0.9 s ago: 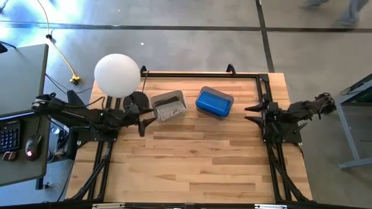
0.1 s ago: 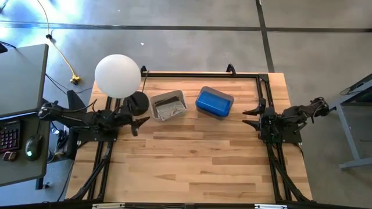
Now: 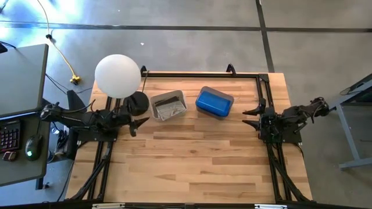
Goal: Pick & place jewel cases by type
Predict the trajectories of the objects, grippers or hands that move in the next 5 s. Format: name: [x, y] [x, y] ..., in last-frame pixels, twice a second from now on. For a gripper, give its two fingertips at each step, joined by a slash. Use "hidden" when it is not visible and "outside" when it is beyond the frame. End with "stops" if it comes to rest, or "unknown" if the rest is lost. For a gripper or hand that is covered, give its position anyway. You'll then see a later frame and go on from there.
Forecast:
robot's left gripper: [148, 111]/[150, 119] [149, 119]/[149, 127] stops

